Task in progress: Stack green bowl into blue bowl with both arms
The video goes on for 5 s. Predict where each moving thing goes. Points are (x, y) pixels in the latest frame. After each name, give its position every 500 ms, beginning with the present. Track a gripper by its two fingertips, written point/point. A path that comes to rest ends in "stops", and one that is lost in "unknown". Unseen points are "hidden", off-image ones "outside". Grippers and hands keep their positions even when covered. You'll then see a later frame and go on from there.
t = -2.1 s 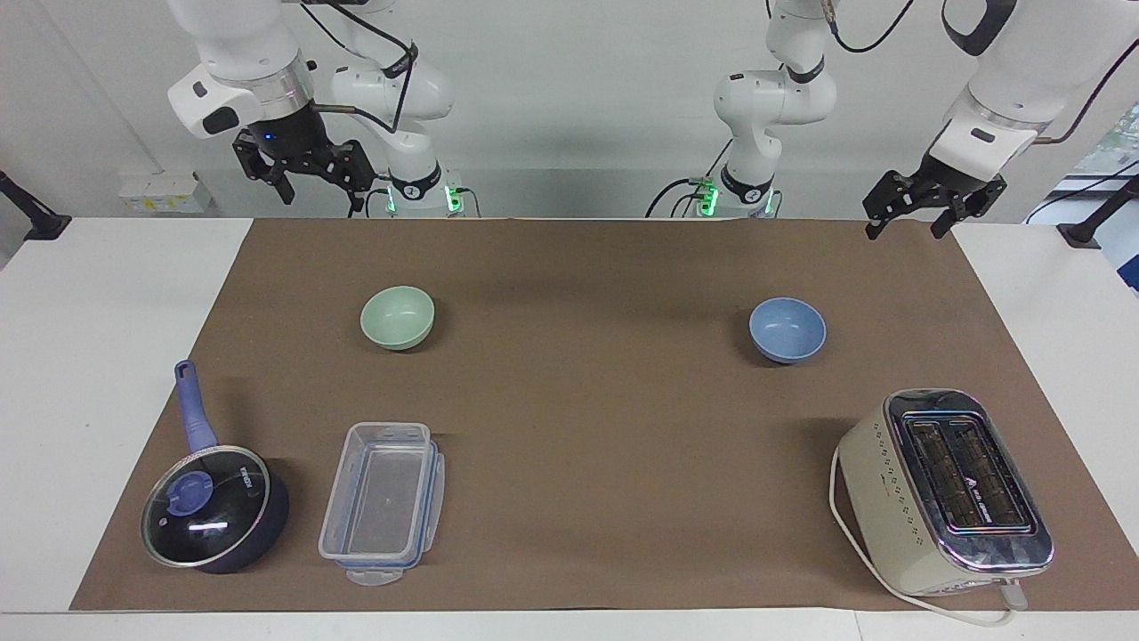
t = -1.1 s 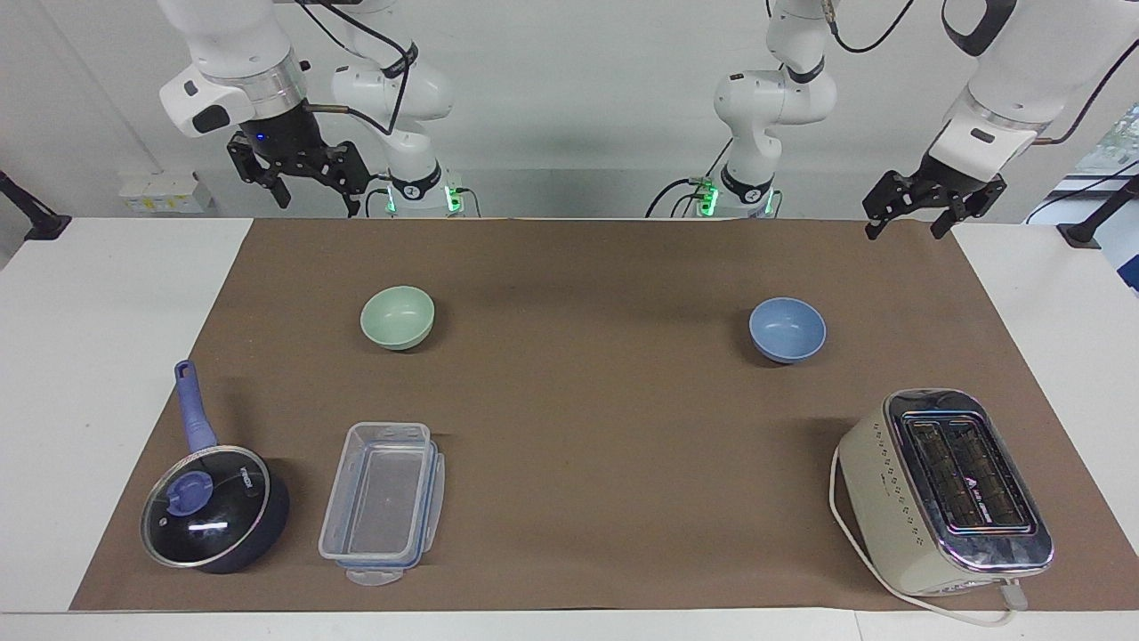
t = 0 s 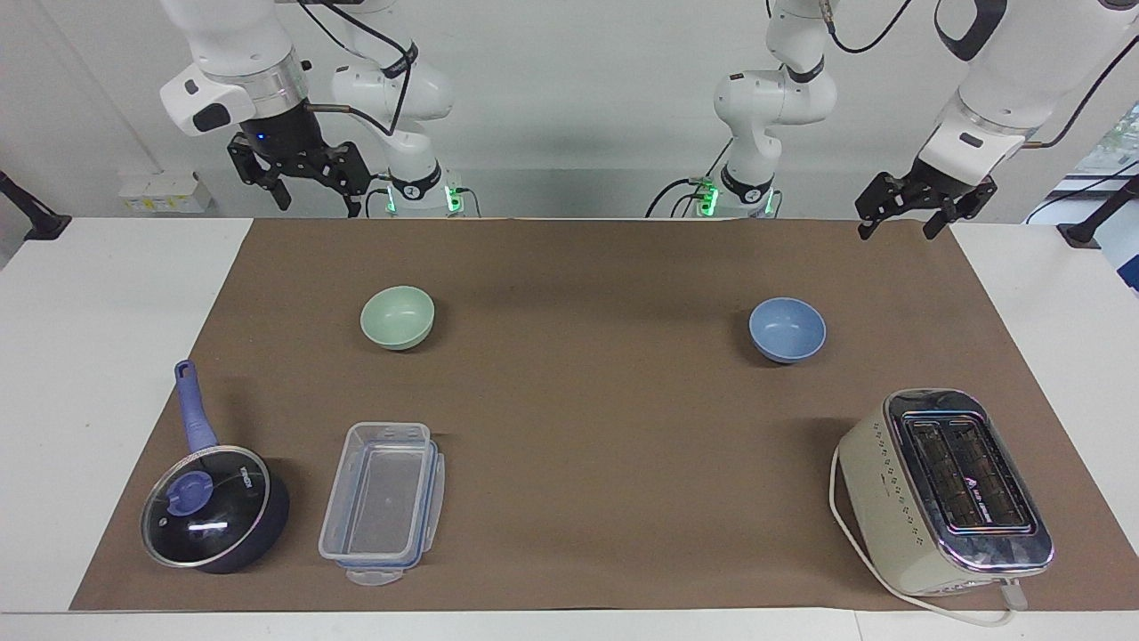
blue bowl: (787, 329) (787, 329) (787, 329) (787, 329) (787, 329) (788, 329) (792, 329) (808, 312) (808, 292) (798, 277) (703, 269)
robot's left gripper: (867, 234)/(928, 233) (859, 239)/(916, 237) (840, 271)/(893, 270) (815, 298)/(864, 297) (797, 327)/(842, 326) (803, 340)/(821, 340) (815, 340)/(820, 340) (838, 319)/(844, 319) (858, 287)/(864, 287) (831, 286)/(837, 286) (734, 279)/(740, 279)

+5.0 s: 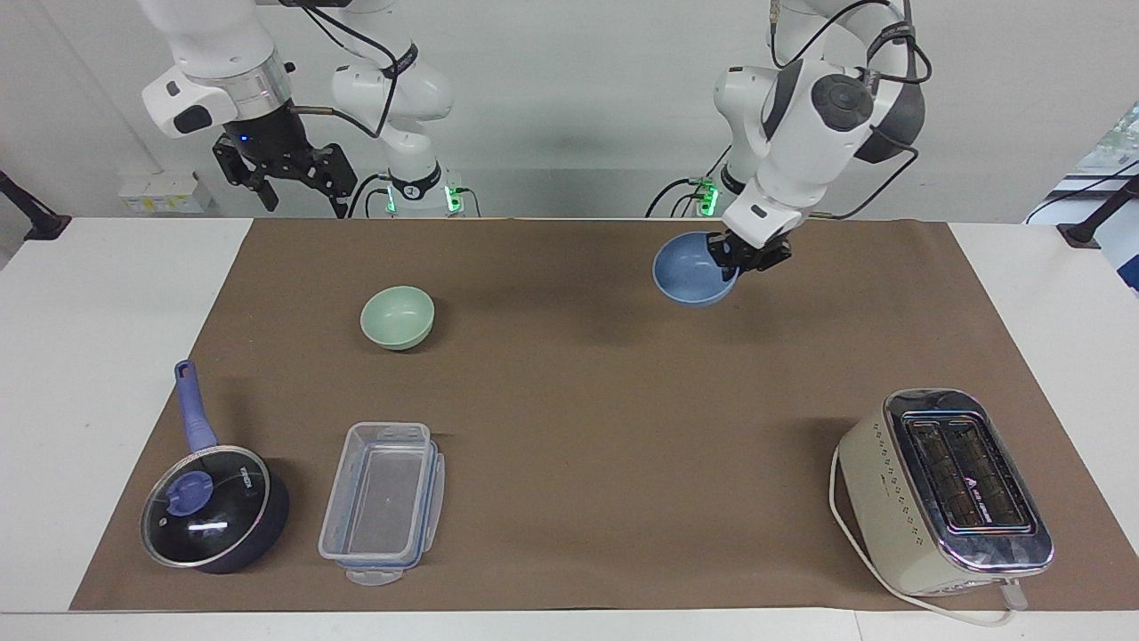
blue bowl: (696, 269) (625, 287) (591, 297) stops
robot's left gripper: (726, 278)/(732, 279) (655, 296)/(659, 297) (619, 308)/(624, 309) (598, 306)/(627, 311) (609, 291)/(654, 298) (701, 300)/(752, 302) (807, 283)/(864, 286) (873, 251)/(932, 250) (884, 243)/(943, 241) stops
robot's right gripper: (275, 205)/(340, 213) (275, 205)/(340, 213) (275, 205)/(340, 213) (275, 205)/(340, 213) (275, 205)/(340, 213) (275, 205)/(340, 213) (275, 214)/(339, 221) (282, 256)/(345, 260) (310, 300)/(364, 302) (335, 323)/(384, 322) (346, 324)/(392, 321)

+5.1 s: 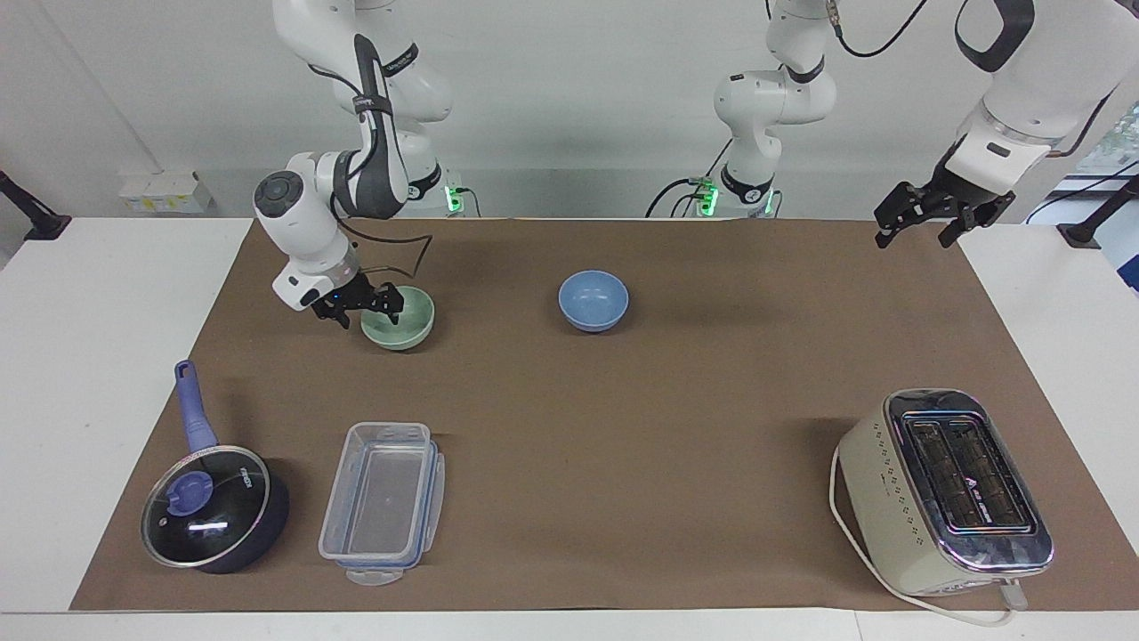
green bowl: (397, 317) (397, 317) (406, 317) (406, 313) (446, 296) (508, 279) (555, 272) (579, 276) (589, 282) stops
robot's right gripper: (348, 325)/(393, 321) (346, 327)/(388, 318) (372, 328)/(382, 326) (375, 325)/(377, 324) (416, 310)/(418, 310) (477, 295)/(480, 294) (531, 285)/(533, 284) (548, 288)/(550, 288) (553, 297)/(555, 296) stops

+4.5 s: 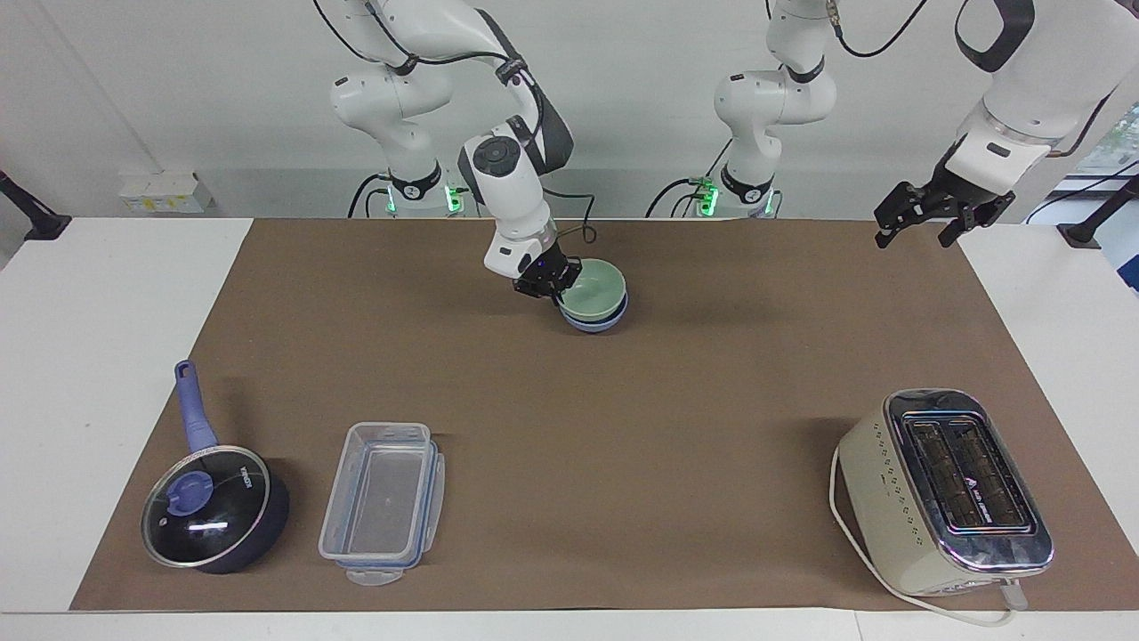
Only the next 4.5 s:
robot's right gripper: (556, 303)/(558, 302) (559, 301)/(562, 301) (549, 304)/(573, 296) (511, 299)/(557, 286) (408, 266)/(465, 258) (320, 245)/(384, 244) (303, 220)/(370, 226) stops

